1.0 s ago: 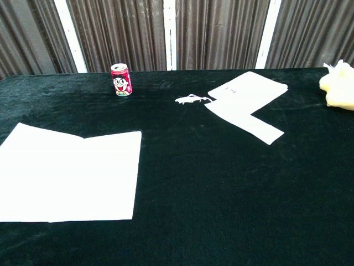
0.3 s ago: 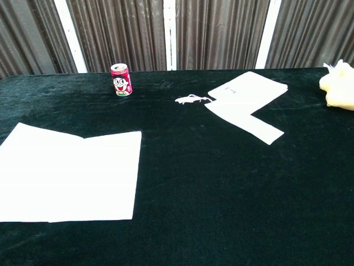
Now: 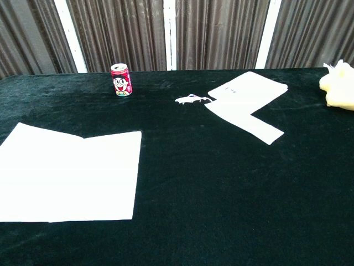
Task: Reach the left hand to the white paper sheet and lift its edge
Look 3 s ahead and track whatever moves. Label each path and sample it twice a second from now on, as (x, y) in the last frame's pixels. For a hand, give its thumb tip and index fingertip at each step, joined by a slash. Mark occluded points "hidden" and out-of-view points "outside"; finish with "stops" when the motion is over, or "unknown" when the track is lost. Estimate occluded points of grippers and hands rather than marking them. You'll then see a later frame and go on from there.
white folded paper sheet: (62, 176) (62, 176) (62, 176) (63, 176) (67, 168) (69, 158) (88, 169)
left robot hand: outside (0, 191)/(3, 155) (3, 191)/(28, 155) (11, 194)/(40, 158) (11, 186)/(43, 147) (19, 156)/(56, 112) (42, 131)/(84, 81)

